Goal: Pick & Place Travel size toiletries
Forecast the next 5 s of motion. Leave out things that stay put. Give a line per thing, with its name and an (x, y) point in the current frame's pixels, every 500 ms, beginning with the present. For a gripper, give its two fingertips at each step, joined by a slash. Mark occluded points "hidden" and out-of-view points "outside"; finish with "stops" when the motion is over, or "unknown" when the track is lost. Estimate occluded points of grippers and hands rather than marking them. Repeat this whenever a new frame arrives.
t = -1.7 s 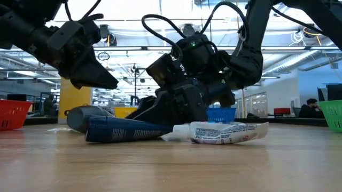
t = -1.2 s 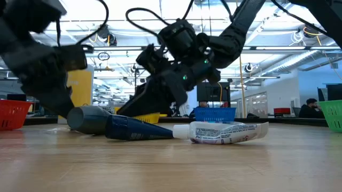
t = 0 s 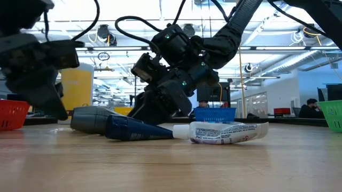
gray tube: (104, 122) (118, 119) (193, 91) hidden hidden (340, 78) (329, 85) hidden hidden hidden hidden
green plastic basket: (339, 116) (339, 116) (339, 116) (339, 116) (341, 115) (330, 109) (319, 113) (326, 115) stops
robot's left gripper: (65, 119)/(64, 116) (102, 126)/(101, 124) (106, 119)/(106, 118) (111, 113)/(111, 112) (114, 109)/(114, 107) (120, 101)/(120, 99) (137, 74)/(137, 71) (134, 81)/(134, 79) (135, 82)/(134, 80) (138, 76)/(138, 73) (143, 74)/(143, 71)
robot's right gripper: (128, 133)/(125, 131) (128, 134)/(125, 133) (201, 100)/(200, 100) outside outside outside (327, 86)/(338, 86) outside (338, 94)/outside (280, 30)/(273, 55) (265, 79)/(247, 96)

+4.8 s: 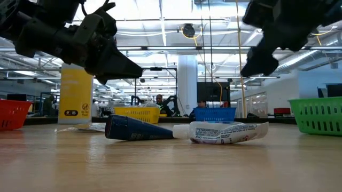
dark blue tube: (137, 129) (137, 129) (137, 129) (137, 129) (137, 129) (137, 129) (115, 118) (59, 89) (26, 71) hidden hidden
robot's left gripper: (142, 74)/(142, 71) (142, 75)/(142, 72) (141, 76)/(141, 74) (107, 60)/(106, 58) (117, 74)/(116, 68) (140, 111)/(146, 100) (141, 137)/(148, 135) (117, 103)/(118, 101) outside outside (52, 57)/(61, 47)
robot's right gripper: (257, 46)/(243, 71) (291, 112)/(275, 117) (278, 81)/(266, 86) (215, 73)/(200, 80) (213, 80)/(201, 82) (234, 74)/(221, 77) (233, 72)/(221, 76) (234, 73)/(221, 77) (234, 73)/(222, 78) (234, 72)/(221, 76) (275, 65)/(240, 79)

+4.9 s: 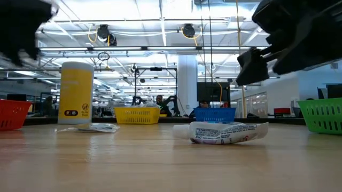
white toothpaste tube: (221, 133) (222, 133) (222, 132) (205, 126) (210, 97) hidden hidden hidden hidden hidden hidden
robot's left gripper: (17, 69)/(31, 65) (112, 35)/(117, 25) (139, 69)/(150, 66) (146, 82)/(157, 79) (129, 88)/(138, 88) (129, 88)/(138, 88) (131, 91)/(139, 91) (124, 74)/(130, 70) (80, 79)/(81, 76) (105, 101)/(91, 107) (106, 122)/(98, 133)
robot's right gripper: (269, 69)/(238, 81) (246, 103)/(222, 107) (249, 134)/(218, 132) (223, 136)/(217, 135) (216, 90)/(216, 90) (221, 99)/(221, 99) (221, 108)/(221, 107) (218, 87)/(219, 85) (204, 74)/(203, 74) (219, 96)/(217, 96) (215, 97)/(214, 97)

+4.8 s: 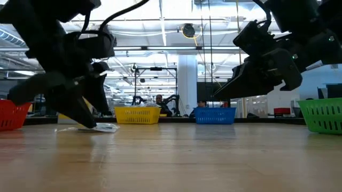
round compact in clear wrapper: (91, 127) (90, 127) (98, 122) (113, 129) (113, 128) (115, 128) (117, 128) (118, 128) stops
robot's left gripper: (107, 115)/(94, 126) (98, 130)/(94, 135) (101, 130)/(101, 130) (161, 57)/(161, 57) (120, 110)/(112, 113) (113, 126)/(110, 131) (139, 111)/(139, 111) (135, 108)/(128, 109) (120, 124)/(119, 127) (135, 115)/(135, 115) (94, 113)/(94, 113)
robot's right gripper: (216, 97)/(215, 97) (215, 97)/(214, 97) (215, 97)/(214, 97) (219, 98)/(217, 98) (221, 97)/(215, 98) (221, 97)/(215, 98) (222, 96)/(216, 96) (223, 93)/(215, 93) stops

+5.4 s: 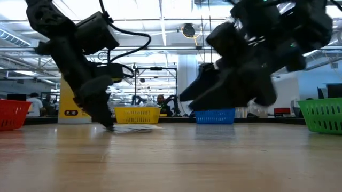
round compact in clear wrapper: (133, 128) (151, 127) (151, 119) (158, 115) (173, 86) (183, 89) (185, 102) (183, 98) (166, 90) (144, 84) (142, 103)
robot's left gripper: (111, 129)/(111, 129) (131, 133)/(132, 133) (132, 131)/(132, 131) (121, 111)/(121, 109) (142, 57)/(141, 56) (172, 68)/(175, 63) (180, 63)/(181, 59) (177, 87)/(179, 88) (164, 78)/(165, 78) (142, 78)/(143, 78) (140, 99)/(143, 98)
robot's right gripper: (192, 103)/(183, 97) (176, 135)/(168, 114) (177, 127)/(171, 111) (177, 116)/(177, 116) (189, 84)/(189, 84) (197, 82)/(197, 83) (199, 93)/(199, 94) (196, 86)/(196, 86) (206, 95)/(205, 99) (212, 96)/(209, 99) (213, 98)/(210, 101)

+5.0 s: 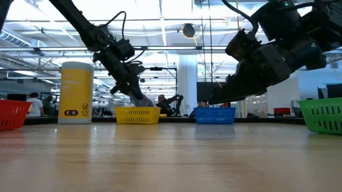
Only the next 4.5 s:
round compact in clear wrapper: (142, 103) (141, 110) stops
robot's left gripper: (140, 99)/(143, 98) (136, 85)/(144, 80) (143, 102)/(144, 102) (150, 74)/(151, 74) (160, 44)/(160, 44) (161, 47)/(161, 47) (122, 48)/(122, 47) (99, 54)/(99, 54) (94, 55)/(93, 54) (93, 53)/(92, 52)
robot's right gripper: (213, 98)/(210, 101) (213, 98)/(210, 101) (213, 98)/(210, 101) (220, 95)/(216, 99) (252, 52)/(252, 52) (281, 32)/(281, 32) (273, 46)/(273, 46) (268, 51)/(268, 52) stops

